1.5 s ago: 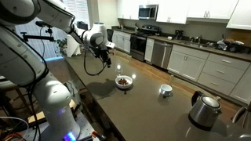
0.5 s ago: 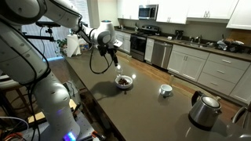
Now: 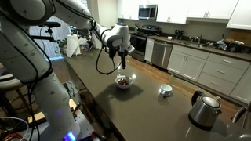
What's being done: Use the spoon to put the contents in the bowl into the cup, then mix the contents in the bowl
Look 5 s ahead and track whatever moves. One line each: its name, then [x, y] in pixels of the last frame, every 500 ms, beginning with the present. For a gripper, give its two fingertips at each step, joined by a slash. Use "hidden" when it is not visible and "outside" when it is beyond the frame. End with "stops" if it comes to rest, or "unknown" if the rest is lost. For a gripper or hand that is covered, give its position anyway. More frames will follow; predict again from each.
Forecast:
gripper: [124, 69]/[123, 62] [127, 75]/[127, 67] [128, 78]/[129, 70] [127, 78]/[129, 70] [131, 79]/[134, 70] [135, 83]/[138, 73] [134, 89]/[135, 78] [129, 91]/[131, 80] [127, 88]/[129, 78] [126, 88]/[129, 78] [129, 87]/[130, 77]

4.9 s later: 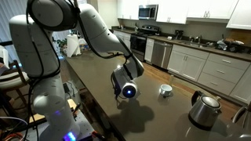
gripper: [129, 87]/[130, 77] [128, 90]/[128, 80] [126, 90]/[126, 81] [124, 87]/[124, 80] [124, 85]/[124, 82] [124, 84]/[124, 83] [126, 83]/[126, 82] [129, 82]/[129, 82] [130, 82]/[130, 82] [129, 82]/[129, 82] [127, 81]/[127, 81]

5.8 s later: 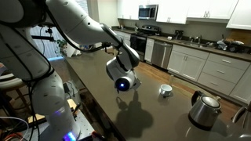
clear plastic spoon: hidden hidden [150, 62] [156, 66] [162, 70] [165, 75] [167, 77] [168, 78] [168, 79] [170, 82] [174, 85]
gripper: [132, 73]/[131, 72] [139, 67]/[139, 67] [147, 65]/[147, 64] [155, 67]/[155, 67] [161, 73]/[161, 72] [164, 78]/[164, 77] [165, 79]/[165, 79] [165, 80]/[165, 79] [165, 81]/[165, 81] [168, 83]/[168, 82] [172, 86]/[172, 85]

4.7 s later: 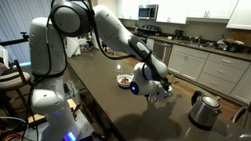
clear plastic spoon: [172, 83] [175, 87] [171, 88] [168, 87] [167, 87] [167, 86] [168, 85] [169, 85] [167, 86] [165, 85] [165, 84]
gripper: [170, 84]/[170, 83] [173, 88]/[173, 87] [167, 88]/[167, 88] [165, 87]/[165, 87] [165, 88]/[164, 87] [165, 86]/[165, 85] [165, 85]/[165, 84] [167, 85]/[167, 85] [164, 88]/[164, 87] [163, 86]/[163, 85] [163, 83]/[162, 83]

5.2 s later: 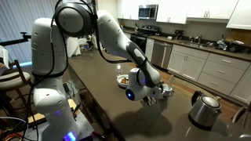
clear plastic spoon: [165, 83] [170, 84] [171, 85] [169, 86] [164, 85] [160, 84] hidden hidden hidden hidden hidden
gripper: [163, 83]/[163, 82] [167, 85]/[167, 84] [168, 86]/[168, 85] [166, 87]/[166, 87] [163, 89]/[162, 88] [159, 88]/[159, 88] [155, 88]/[155, 88] [148, 88]/[148, 88] [139, 87]/[139, 87] [138, 86]/[138, 85] [134, 84]/[133, 84]

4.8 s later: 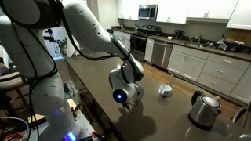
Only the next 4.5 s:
gripper: [137, 85]/[136, 85] [131, 81]/[131, 80] [129, 78]/[129, 77] [127, 77]/[126, 77] [125, 78]/[124, 78] [125, 78]/[124, 78] [123, 74]/[123, 74] [122, 72]/[122, 72] [123, 66]/[122, 66] [122, 63]/[122, 63]

